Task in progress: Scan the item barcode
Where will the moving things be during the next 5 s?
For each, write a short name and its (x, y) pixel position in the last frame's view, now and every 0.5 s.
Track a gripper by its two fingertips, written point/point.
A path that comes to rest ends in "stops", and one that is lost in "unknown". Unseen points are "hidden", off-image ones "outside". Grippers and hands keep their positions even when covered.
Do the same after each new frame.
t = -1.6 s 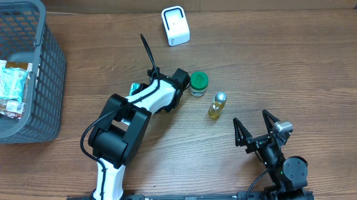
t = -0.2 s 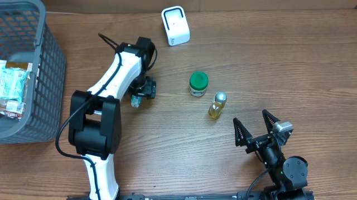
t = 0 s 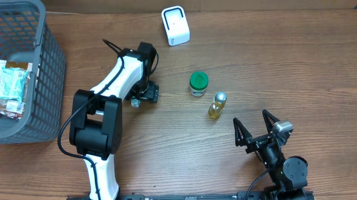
small teal tissue pack: (137, 95) (141, 94) (148, 93) (174, 96) (182, 97) stops
robot's left gripper: (129, 99)/(151, 101) (137, 100)/(147, 101) (144, 96)/(150, 96) (172, 99)/(180, 98) (175, 101)/(189, 99) (172, 95)/(189, 94) (136, 46)/(157, 44) (0, 27)/(37, 9) outside outside/(1, 75) outside/(21, 83)

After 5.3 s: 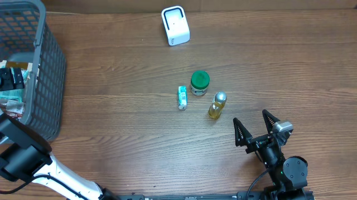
flat teal packet: (12, 84) (12, 84) (9, 67) (7, 51) (8, 30) (75, 54) (114, 90) (116, 103) stops
brown and beige snack bag: (12, 89) (12, 89) (12, 74) (11, 59) (17, 39) (79, 63) (114, 98) (114, 109) stops
robot's left gripper: outside/(24, 80) outside/(29, 84) (14, 90)/(34, 90) (20, 80)/(26, 79) outside (95, 57)/(102, 56) (114, 103)/(120, 101) (112, 113)/(118, 111) (109, 109)/(122, 107) (105, 107)/(127, 105) (107, 101)/(123, 99)

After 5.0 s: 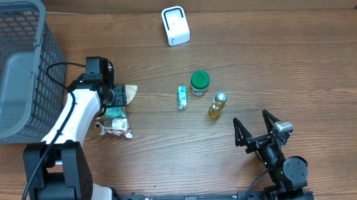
flat teal packet: (116, 102) (116, 96) (139, 101) (145, 103) stops
brown and beige snack bag: (115, 110) (116, 111) (115, 112) (115, 112) (115, 112) (115, 112) (115, 112) (115, 112) (116, 111) (115, 105) (114, 101)
robot's left gripper: (107, 101)/(123, 99) (112, 98)/(120, 97) (129, 96)/(138, 95) (144, 104)/(152, 103) (143, 97)/(143, 97) (145, 104)/(145, 104) (148, 98)/(148, 98) (135, 104)/(135, 104) (123, 129)/(123, 128) (115, 126)/(116, 125) (106, 102)/(110, 99)

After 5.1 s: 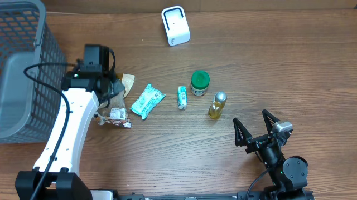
flat teal packet: (147, 102) (147, 102) (147, 102) (147, 102) (148, 102) (148, 102) (149, 102) (151, 104) (154, 107) stops
robot's left gripper: (112, 89)/(112, 89) (150, 87)/(151, 87) (166, 97)/(166, 97) (154, 88)/(154, 88) (146, 84)/(146, 84) (146, 89)/(146, 89) (154, 94)/(154, 93) (158, 112)/(158, 112) (154, 111)/(155, 111) (152, 112)/(153, 112) (148, 115)/(149, 115)

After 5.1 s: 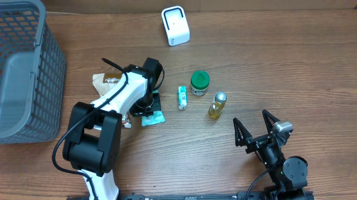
robot's left gripper: (146, 115)/(146, 115) (151, 103)/(151, 103) (152, 108)/(152, 108) (152, 111)/(154, 110) (152, 112)/(154, 112) (153, 95)/(161, 94) (153, 99)/(159, 99) (149, 94)/(160, 94) (146, 103)/(158, 102) (146, 109)/(155, 109) (146, 114)/(156, 114)

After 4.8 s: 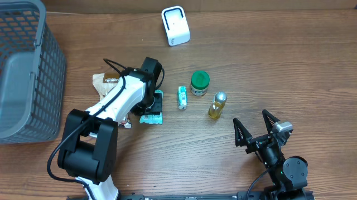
flat teal packet: (152, 107) (152, 109) (151, 111) (151, 111) (149, 113) (148, 113) (143, 115) stops
robot's left gripper: (146, 113)/(156, 112) (145, 116)/(156, 115) (141, 121)/(154, 121) (143, 122)/(155, 121) (144, 111)/(156, 110) (145, 110)/(158, 109) (141, 113)/(151, 113) (140, 80)/(153, 78) (102, 56)/(130, 47) stops

